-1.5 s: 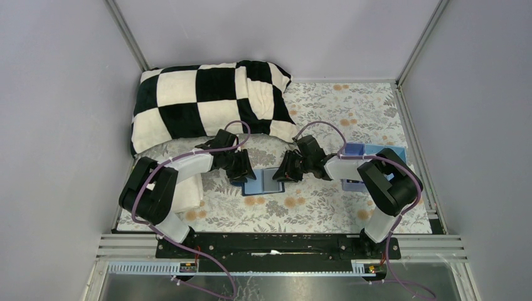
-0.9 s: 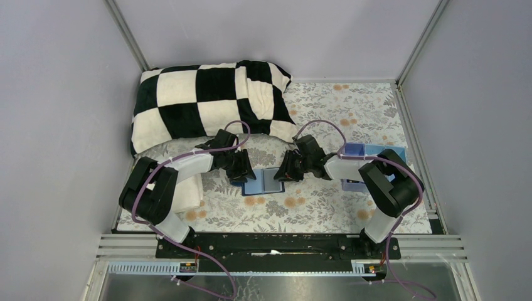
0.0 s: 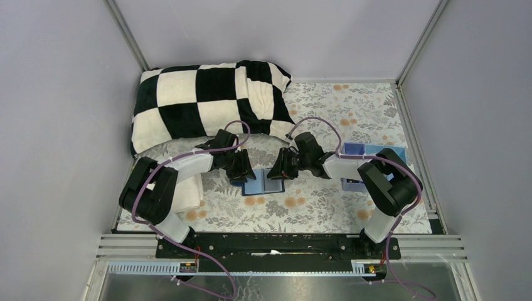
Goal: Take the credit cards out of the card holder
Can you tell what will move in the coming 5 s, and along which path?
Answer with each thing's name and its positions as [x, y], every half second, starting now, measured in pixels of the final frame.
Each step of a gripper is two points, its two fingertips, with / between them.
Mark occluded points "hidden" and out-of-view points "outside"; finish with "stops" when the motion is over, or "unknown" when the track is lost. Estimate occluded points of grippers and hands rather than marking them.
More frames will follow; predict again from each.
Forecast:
robot's left gripper: [248, 181]/[256, 178] [248, 181]/[256, 178] [248, 181]/[256, 178] [248, 181]/[256, 178] [248, 181]/[256, 178] [248, 181]/[256, 178] [248, 181]/[256, 178] [248, 181]/[256, 178] [247, 180]/[256, 178] [249, 162]/[259, 160] [260, 176]/[267, 173]

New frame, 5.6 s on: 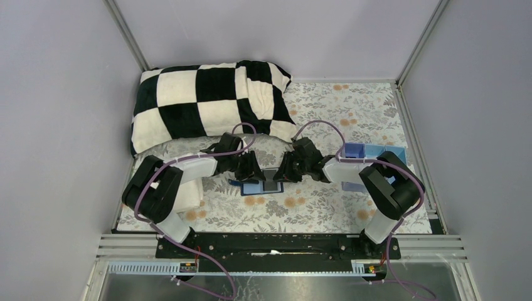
robot's left gripper: [259, 182]/[266, 180] [260, 183]/[265, 181] [261, 183]/[262, 182] [261, 182]/[261, 182] [258, 181]/[258, 181] stops
robot's right gripper: [274, 178]/[278, 179] [272, 178]/[275, 180] [270, 178]/[274, 179] [271, 178]/[274, 179] [272, 178]/[275, 179] [272, 178]/[275, 179] [272, 178]/[275, 179] [272, 178]/[276, 179] [271, 175]/[274, 176] [265, 173]/[269, 174] [264, 174]/[267, 175]

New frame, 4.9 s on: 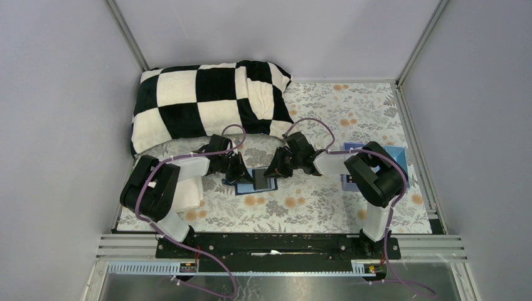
black credit card: [260, 179] [260, 179] [259, 179] [255, 178] [250, 172] [248, 160] [257, 157] [261, 158] [290, 162] [327, 166] [352, 171]
robot's left gripper: [253, 182]/[254, 181] [250, 181]/[256, 177] [253, 180]/[257, 178] [254, 180]/[254, 180] [244, 177]/[244, 177] [245, 159]/[245, 159] [253, 157]/[253, 157] [252, 157]/[253, 157] [241, 163]/[251, 158] stops
robot's right gripper: [264, 174]/[267, 175] [264, 174]/[267, 175] [263, 174]/[266, 175] [263, 174]/[266, 176] [264, 174]/[267, 176] [259, 164]/[270, 167] [255, 156]/[260, 159] [258, 158]/[258, 158] [299, 145]/[299, 145] [358, 150]/[358, 150] [357, 162]/[362, 162]

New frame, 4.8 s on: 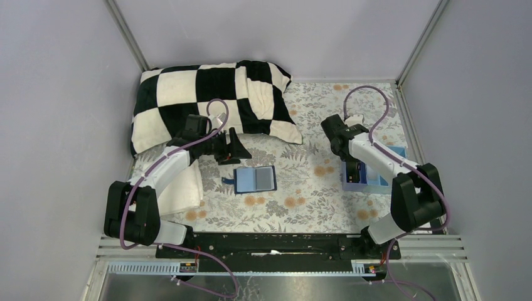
robot's left gripper: [241, 161]/[251, 156] [241, 162]/[252, 158] [245, 170]/[256, 165] [243, 180]/[254, 174] [243, 181]/[254, 175] [244, 181]/[255, 175] [243, 181]/[254, 175] [248, 163]/[258, 157] [248, 178]/[255, 173] stops
robot's right gripper: [361, 158]/[361, 158] [348, 158]/[360, 158] [286, 158]/[296, 160] [265, 171]/[273, 174] [262, 174]/[270, 177] [260, 175]/[267, 178] [259, 174]/[265, 177] [258, 174]/[264, 177] [262, 178]/[268, 180] stops

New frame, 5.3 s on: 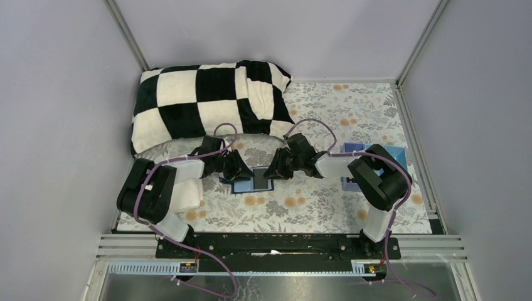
black credit card: [260, 179] [259, 179] [258, 179] [257, 178] [257, 178] [257, 178] [255, 179] [250, 179] stops
robot's left gripper: [251, 178]/[254, 175] [251, 178]/[254, 176] [251, 179]/[254, 177] [249, 179]/[253, 176] [250, 179]/[251, 178] [251, 178]/[251, 178] [248, 178]/[248, 178] [244, 179]/[244, 179] [241, 178]/[241, 178] [243, 177]/[243, 177] [247, 174]/[249, 172]
robot's right gripper: [263, 175]/[267, 177] [263, 176]/[267, 178] [261, 176]/[265, 178] [261, 177]/[265, 178] [261, 177]/[265, 178] [261, 177]/[265, 178] [261, 177]/[265, 179] [263, 178]/[266, 180] [253, 169]/[258, 170] [251, 178]/[255, 180] [250, 179]/[254, 180]

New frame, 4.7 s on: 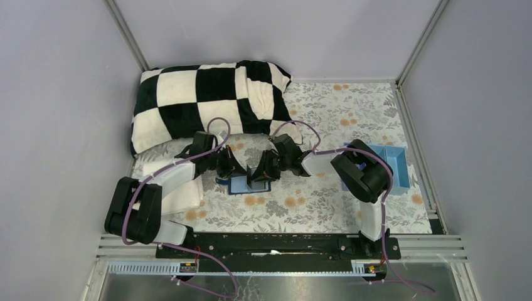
black credit card: [249, 176] [248, 178] [247, 177] [250, 162] [256, 157] [276, 142] [325, 142] [353, 158] [354, 171] stops
robot's left gripper: [247, 173]/[247, 173] [246, 175]/[250, 173] [246, 175]/[246, 175] [251, 161]/[251, 161] [255, 156]/[255, 156] [250, 158]/[254, 155] [242, 156]/[251, 152] [242, 158]/[251, 153] [242, 160]/[252, 155] [246, 165]/[256, 161] [243, 176]/[254, 171]
robot's right gripper: [251, 179]/[254, 180] [250, 179]/[254, 180] [253, 178]/[257, 180] [260, 156]/[266, 163] [258, 154]/[259, 157] [264, 155]/[264, 155] [343, 136]/[343, 136] [361, 156]/[361, 156] [351, 167]/[360, 166] [316, 143]/[325, 143] [268, 171]/[275, 172]

